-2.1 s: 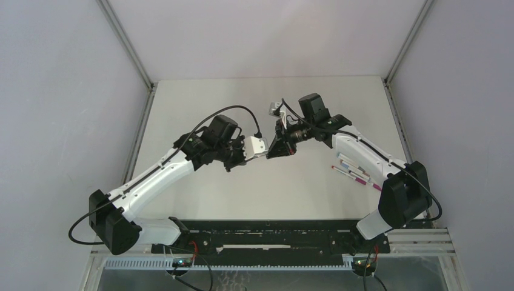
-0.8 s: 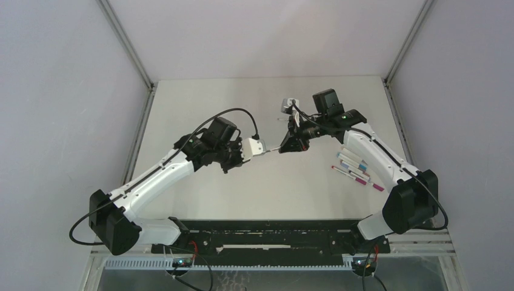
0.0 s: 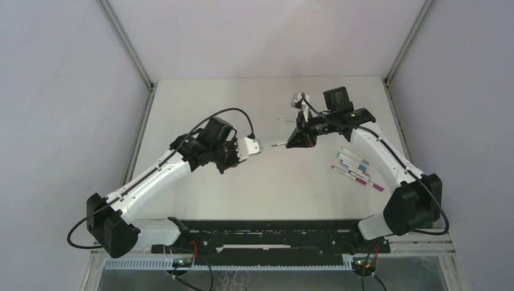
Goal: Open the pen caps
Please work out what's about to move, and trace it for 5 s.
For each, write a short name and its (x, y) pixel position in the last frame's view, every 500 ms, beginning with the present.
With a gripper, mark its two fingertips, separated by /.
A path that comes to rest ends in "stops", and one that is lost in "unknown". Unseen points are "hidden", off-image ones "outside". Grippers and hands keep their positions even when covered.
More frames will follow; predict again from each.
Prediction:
white marker with orange end: (288, 143) (289, 129) (289, 128) (288, 128) (288, 128) (290, 128) (294, 130) (293, 140) (294, 149) (291, 166) (291, 179)
robot's left gripper: (236, 164)/(236, 164) (224, 156)/(224, 156) (213, 163)/(213, 163) (212, 166)/(212, 167) (210, 166)/(213, 168) (208, 163)/(215, 169) (198, 148)/(215, 160) (191, 142)/(210, 156) stops
robot's right gripper: (287, 144)/(287, 143) (294, 131)/(295, 130) (294, 130)/(295, 129) (294, 129)/(295, 128) (294, 129)/(295, 129) (294, 129)/(295, 128) (296, 131)/(297, 131) (297, 142)/(298, 142) (296, 148)/(297, 148) (292, 151)/(295, 152) (286, 176)/(294, 164)

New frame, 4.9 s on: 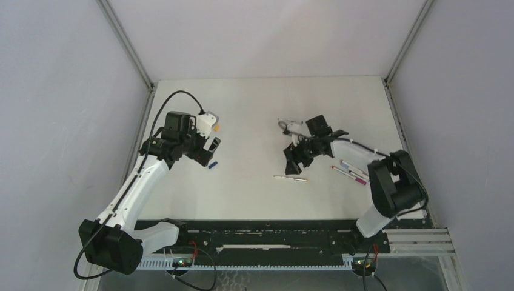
white marker with red end: (346, 174) hidden hidden hidden (346, 174) (346, 174) (346, 174) (345, 174) (340, 165) (330, 147) (299, 109)
magenta pen cap: (361, 181) hidden hidden hidden (361, 181) (361, 181) (361, 181) (360, 181) (354, 173) (339, 157) (294, 125)
robot's left gripper: (193, 143)/(212, 156) (192, 143)/(211, 156) (192, 143)/(211, 156) (192, 143)/(211, 156) (193, 145)/(212, 158) (193, 145)/(212, 158) (193, 144)/(212, 157) (193, 144)/(212, 157) (193, 144)/(212, 157) (193, 144)/(212, 157) (206, 108)/(225, 124)
robot's right gripper: (287, 172)/(295, 162) (290, 188)/(297, 169) (287, 186)/(292, 169) (287, 185)/(293, 167) (292, 181)/(300, 162) (318, 159)/(330, 143) (333, 171)/(340, 159) (333, 173)/(336, 168) (332, 170)/(332, 169) (323, 136)/(324, 136) (304, 94)/(305, 93)

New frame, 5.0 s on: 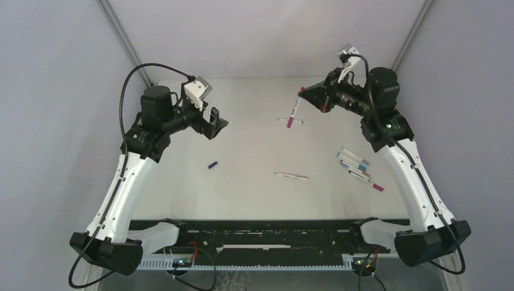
white marker with red end: (296, 105) (277, 115) (279, 112) (279, 112) (272, 121) (268, 127) hidden hidden (275, 154) stops
magenta pen cap: (290, 122) (268, 132) (268, 129) (269, 129) (259, 135) (252, 144) (251, 156) (251, 163) (253, 158) (254, 153) (254, 152)
robot's left gripper: (210, 105)/(228, 122) (248, 110)/(258, 125) (262, 122)/(267, 134) (270, 133)/(271, 136) (265, 134)/(265, 134) (249, 148)/(249, 148) (250, 160)/(250, 160) (251, 169)/(251, 169) (251, 155)/(253, 164) (251, 153)/(253, 162) (251, 151)/(253, 158)
robot's right gripper: (300, 92)/(300, 92) (285, 100)/(285, 100) (286, 98)/(286, 98) (286, 98)/(286, 98) (287, 108)/(293, 103) (278, 147)/(284, 122) (274, 161)/(274, 140) (271, 158)/(271, 153) (272, 159)/(272, 157) (273, 154)/(274, 152) (271, 163)/(271, 161)

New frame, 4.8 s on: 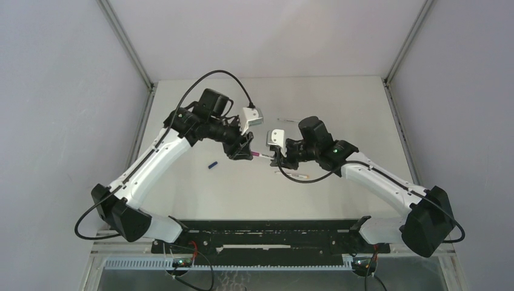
magenta pen cap: (254, 154) (254, 153) (254, 157) (253, 159) (251, 159) (251, 158) (253, 157) (255, 156) (253, 159) (247, 163) (226, 153)
robot's left gripper: (250, 149)/(253, 158) (252, 155)/(254, 161) (254, 159)/(255, 162) (254, 163)/(254, 165) (252, 162)/(252, 164) (252, 161)/(253, 163) (256, 161)/(256, 163) (255, 159)/(255, 161) (254, 161)/(254, 163) (248, 167)/(248, 169) (224, 148)/(225, 150)
robot's right gripper: (271, 163)/(271, 161) (270, 165)/(270, 163) (269, 169)/(269, 167) (269, 171)/(269, 170) (268, 171)/(268, 169) (269, 169)/(269, 168) (272, 168)/(272, 166) (271, 168)/(271, 166) (276, 169)/(276, 168) (284, 160)/(284, 159) (285, 159)/(286, 157)

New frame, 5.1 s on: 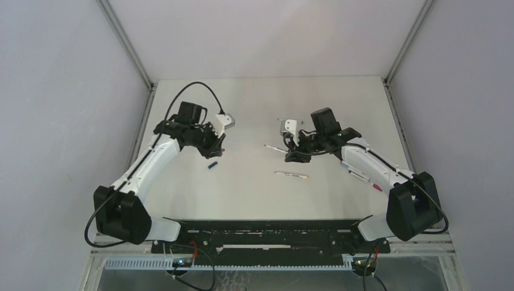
white marker with red end: (280, 150) (280, 150) (280, 150) (280, 150) (280, 150) (280, 151) (282, 153) (287, 158) (290, 162) (289, 165) (289, 167)
magenta pen cap: (219, 150) hidden hidden hidden hidden (213, 165) stops
robot's left gripper: (221, 153)/(222, 154) (216, 158)/(217, 159) (214, 161)/(215, 162) (214, 164)/(215, 165) (212, 163)/(214, 165) (211, 162)/(214, 165) (208, 160)/(216, 167) (201, 148)/(214, 159) (194, 142)/(211, 156) stops
robot's right gripper: (286, 158)/(286, 157) (286, 159)/(286, 157) (286, 159)/(286, 157) (286, 159)/(286, 158) (286, 159)/(286, 158) (286, 159)/(286, 158) (287, 160)/(287, 159) (295, 164)/(295, 163) (298, 170)/(298, 169) (297, 172)/(297, 171) (297, 175)/(297, 173)

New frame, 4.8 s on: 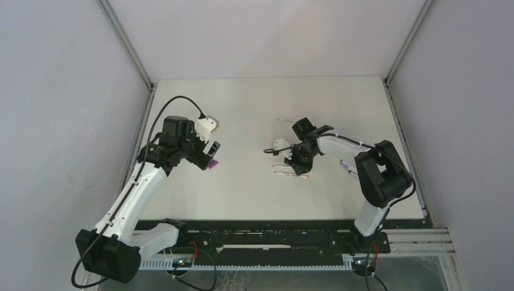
robot's right gripper: (297, 174)/(297, 172) (298, 176)/(298, 172) (298, 177)/(299, 169) (297, 179)/(299, 167) (297, 179)/(300, 164) (299, 171)/(304, 155) (322, 158)/(330, 144) (354, 174)/(362, 164) (350, 180)/(356, 172) (349, 180)/(354, 173) (351, 178)/(353, 176)

